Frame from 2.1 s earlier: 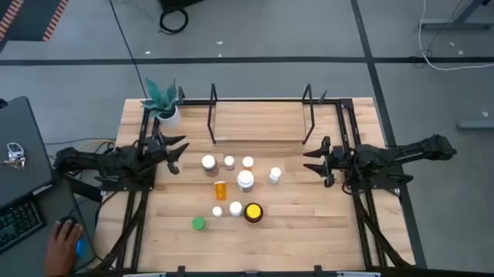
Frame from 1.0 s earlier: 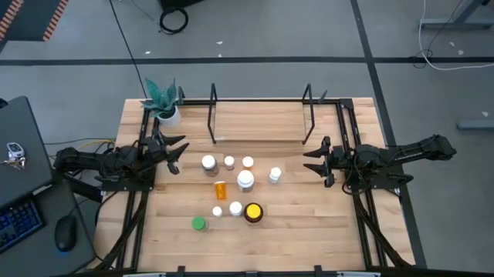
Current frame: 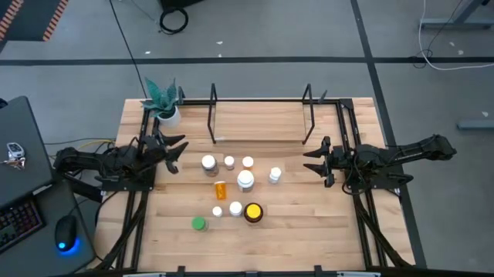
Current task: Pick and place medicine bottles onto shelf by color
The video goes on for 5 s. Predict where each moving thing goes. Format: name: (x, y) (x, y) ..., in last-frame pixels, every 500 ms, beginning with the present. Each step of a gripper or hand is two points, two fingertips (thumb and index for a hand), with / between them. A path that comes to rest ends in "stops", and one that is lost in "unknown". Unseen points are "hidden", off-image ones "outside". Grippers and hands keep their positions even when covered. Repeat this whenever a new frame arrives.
robot's left gripper: (185, 135)/(188, 142) (188, 144)/(189, 151) (189, 146)/(189, 152) (193, 146)/(193, 152) (193, 149)/(194, 154) (188, 144)/(188, 149) (188, 144)/(189, 150) (190, 145)/(191, 151) stops
robot's right gripper: (302, 164)/(302, 155) (305, 160)/(304, 151) (310, 144)/(311, 135) (292, 142)/(294, 134) (274, 153)/(277, 145) (265, 158)/(267, 146) (269, 162)/(271, 150) (272, 165)/(274, 151) (275, 169)/(276, 154) (278, 174)/(279, 160) (274, 179)/(273, 164)

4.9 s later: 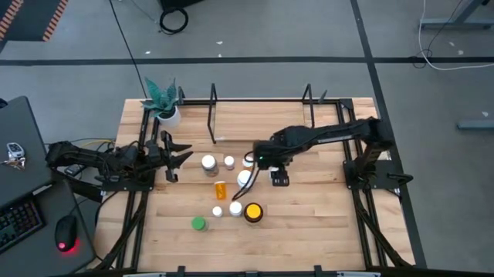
small white medicine bottle: (275, 175) (275, 175) (275, 175) (275, 175) hidden hidden hidden (273, 164) (271, 156) (271, 145) (276, 132)
robot's right gripper: (275, 177)/(274, 162) (275, 181)/(272, 163) (280, 183)/(274, 167) (281, 181)/(272, 168) (281, 180)/(274, 169) (280, 179)/(275, 170) (281, 178)/(277, 169) (282, 169)/(280, 159) (278, 159)/(277, 150) (277, 149)/(276, 140) (280, 136)/(281, 127)

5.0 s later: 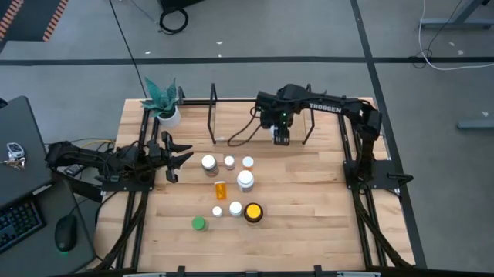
small white medicine bottle: (276, 132) (277, 118) (279, 106) (276, 102) hidden hidden hidden hidden hidden (290, 104) (292, 103)
human hand: outside outside (315, 271)/(325, 260) (309, 264)/(316, 250) (315, 261)/(324, 247) (318, 262)/(329, 248) (320, 261)/(331, 246) (320, 261)/(332, 244) (317, 259)/(329, 241) stops
robot's right gripper: (280, 136)/(281, 127) (281, 121)/(283, 113) (283, 110)/(285, 102) (277, 107)/(279, 99) (284, 104)/(287, 96) (288, 111)/(291, 103) (290, 109)/(293, 101) (292, 109)/(296, 98) (285, 106)/(289, 94) (282, 103)/(288, 92) (286, 103)/(292, 91)

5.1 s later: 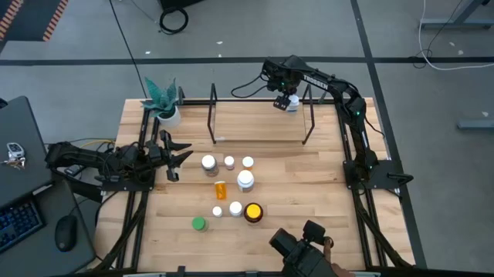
robot's right gripper: (286, 103)/(292, 91) (287, 103)/(293, 91) (285, 104)/(291, 92) (259, 125)/(263, 112) (245, 158)/(247, 143) (239, 176)/(241, 161) (243, 204)/(241, 186) (243, 220)/(239, 201) (250, 222)/(248, 203) (253, 219)/(252, 204) (255, 217)/(254, 203)

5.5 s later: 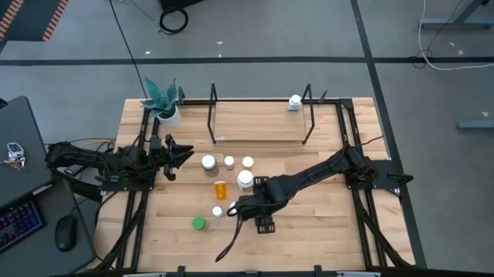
brown bottle with yellow cap: hidden hidden hidden hidden (276, 138) (284, 128) (290, 122) stops
robot's right gripper: (261, 218)/(260, 199) (265, 217)/(263, 201) (265, 214)/(263, 201) (270, 192)/(270, 178) (278, 147)/(280, 134) (284, 130)/(288, 118) (289, 123)/(293, 112) (292, 118)/(296, 108) (292, 121)/(296, 111) (294, 118)/(298, 107) (290, 117)/(295, 103)

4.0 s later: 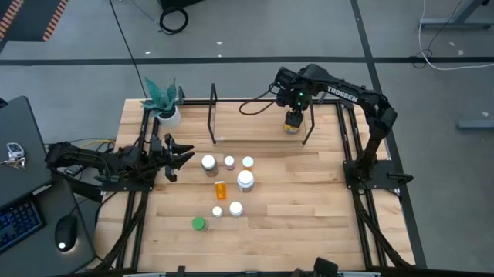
robot's left gripper: (194, 147)/(194, 153) (194, 147)/(194, 153) (194, 147)/(194, 153) (194, 147)/(195, 153) (194, 147)/(195, 153) (194, 147)/(195, 153) (194, 147)/(195, 154) (194, 146)/(194, 153) (196, 143)/(197, 148) (200, 148)/(203, 159) (202, 155)/(205, 169)
robot's right gripper: (292, 121)/(296, 111) (294, 118)/(298, 107) (290, 117)/(295, 103) (289, 118)/(295, 104) (287, 114)/(292, 100) (276, 120)/(281, 105) (258, 140)/(260, 123) (254, 156)/(254, 138) (262, 165)/(262, 149) (264, 166)/(265, 150) (265, 171)/(264, 154)

